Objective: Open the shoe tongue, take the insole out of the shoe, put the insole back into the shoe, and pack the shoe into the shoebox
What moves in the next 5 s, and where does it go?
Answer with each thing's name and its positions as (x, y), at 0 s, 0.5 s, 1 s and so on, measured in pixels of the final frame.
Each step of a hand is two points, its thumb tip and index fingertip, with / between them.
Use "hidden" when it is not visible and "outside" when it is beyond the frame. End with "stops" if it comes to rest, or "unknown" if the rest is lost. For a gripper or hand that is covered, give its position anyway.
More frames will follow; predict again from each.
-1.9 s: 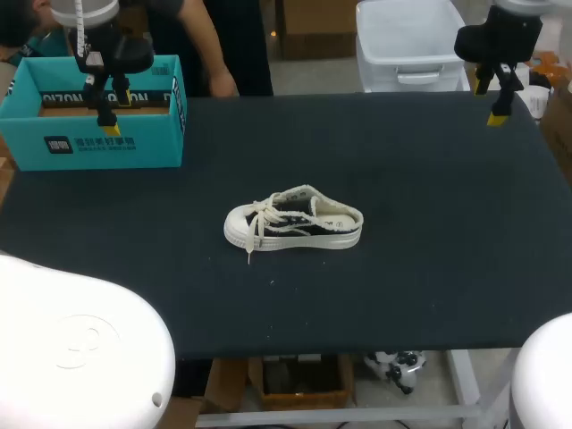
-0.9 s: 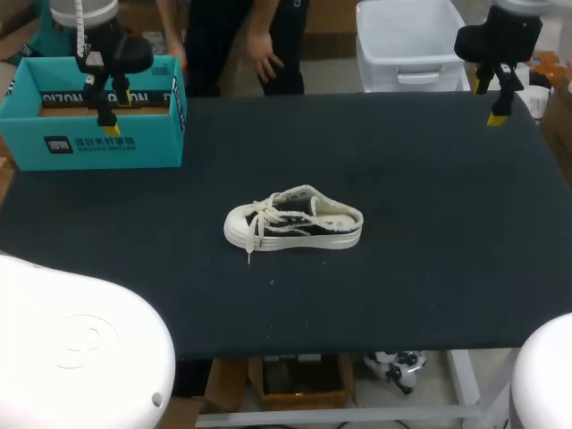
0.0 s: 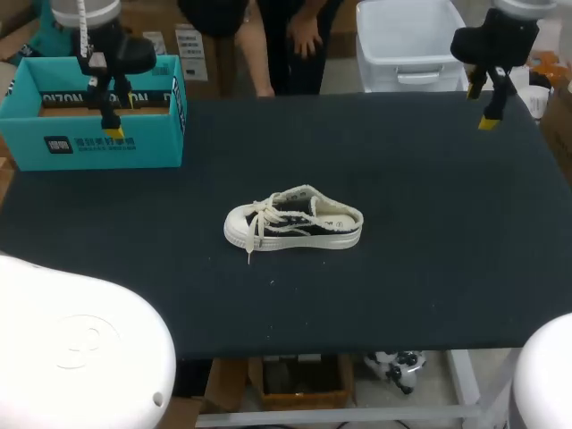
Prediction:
hand on the left: (273, 97)/(266, 104) (272, 91)/(266, 97) (259, 73)/(254, 79) outside outside outside outside outside outside outside outside
hand on the right: (290, 39)/(298, 55) (290, 39)/(298, 55) (286, 54)/(293, 67) outside outside (273, 70)/(279, 77) (263, 58)/(269, 66) (253, 61)/(259, 68) (257, 84)/(263, 90) outside outside
robot's left gripper: (124, 116) (148, 131) (159, 142) (167, 148) (197, 163) (218, 174) (225, 181) (227, 184) (230, 186) (235, 187) (252, 184)
robot's right gripper: (480, 107) (444, 130) (435, 160) (426, 171) (395, 191) (373, 215) (362, 219) (355, 223) (347, 228) (342, 232) (343, 231)

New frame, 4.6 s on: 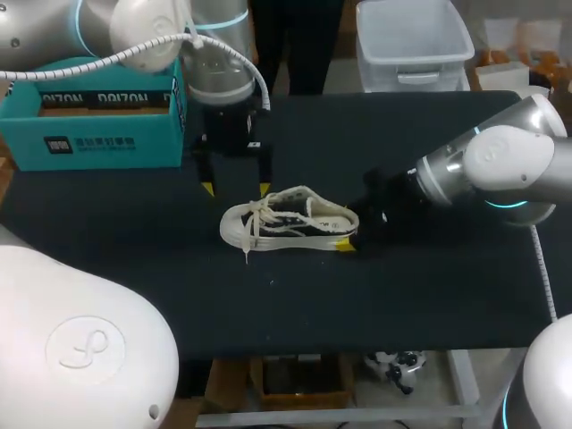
robot's left gripper: (236, 186) (261, 185) (291, 187) (297, 195) (300, 199) (302, 199) (296, 198) (267, 188) (238, 193) (238, 194) (255, 167)

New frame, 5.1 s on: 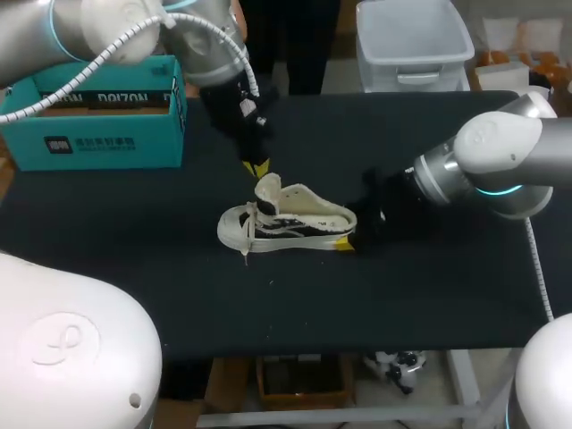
robot's left gripper: (258, 166) (274, 165) (287, 170) (292, 199) (292, 222) (292, 227) (296, 235) (297, 236) (297, 237) (298, 237) (296, 230)

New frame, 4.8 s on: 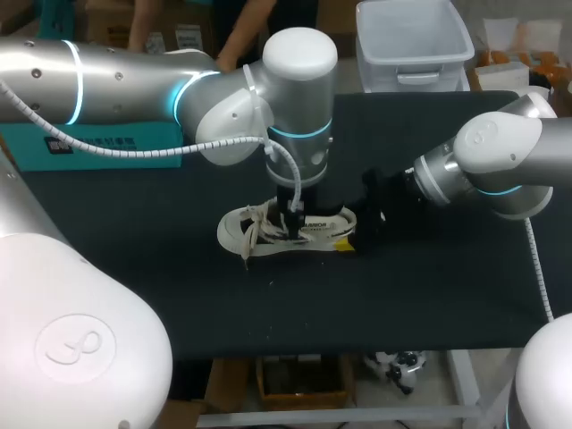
blue and white insole: (292, 227) (292, 226) (291, 224) (291, 222) (292, 221) (293, 220) (294, 216) (299, 210) (306, 202) (308, 188) (305, 167)
hand on the right: outside outside outside outside outside outside outside outside (61, 26)/(45, 36) (69, 17)/(56, 26) (68, 13)/(57, 21)
robot's left gripper: (297, 234) (295, 228) (291, 220) (290, 213) (295, 214) (305, 207) (305, 203) (308, 194) (312, 187) (313, 172) (312, 152)
robot's right gripper: (341, 232) (341, 231) (340, 230) (340, 230) (341, 230) (343, 230) (342, 231) (342, 231) (342, 231) (341, 231) (355, 228)

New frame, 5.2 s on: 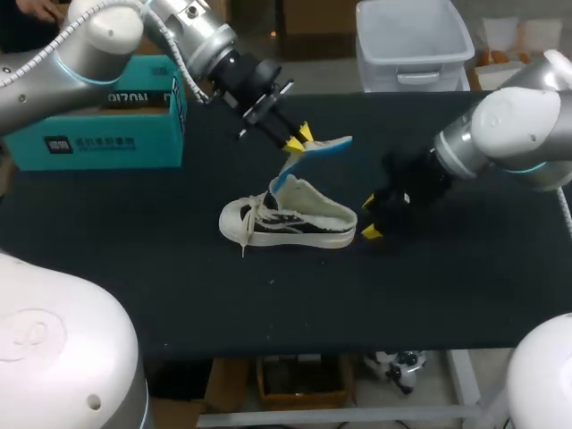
black and white canvas shoe: (288, 217) (288, 217) (288, 217) (288, 217) (288, 217) (288, 217) (288, 217) (292, 221) (293, 228) (297, 235) (299, 236)
blue and white insole: (304, 157) (257, 148) (225, 156) (193, 171) (186, 178) (185, 179) (197, 169) (218, 160) (223, 159) (225, 158) (229, 163)
robot's left gripper: (306, 143) (254, 132) (222, 139) (188, 154) (177, 164) (179, 165) (192, 153) (215, 142) (216, 138) (220, 142) (221, 146)
robot's right gripper: (369, 218) (366, 174) (341, 164) (315, 178) (300, 185) (295, 190) (295, 189) (306, 194) (314, 207) (313, 213) (322, 211)

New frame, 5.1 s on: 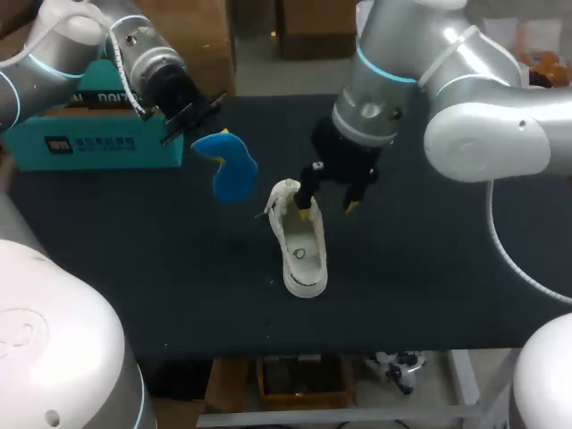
blue and white insole: (230, 164) (242, 164) (241, 179) (252, 180) (256, 176) (263, 173) (271, 187) (284, 213) (286, 230) (289, 248) (287, 249)
robot's left gripper: (223, 148) (237, 146) (234, 154) (254, 164) (253, 159) (261, 155) (266, 166) (281, 195) (282, 221) (292, 232) (291, 235)
robot's right gripper: (326, 208) (349, 209) (348, 210) (357, 224) (350, 214) (346, 230) (341, 238) (336, 248) (330, 249) (325, 255) (320, 245)

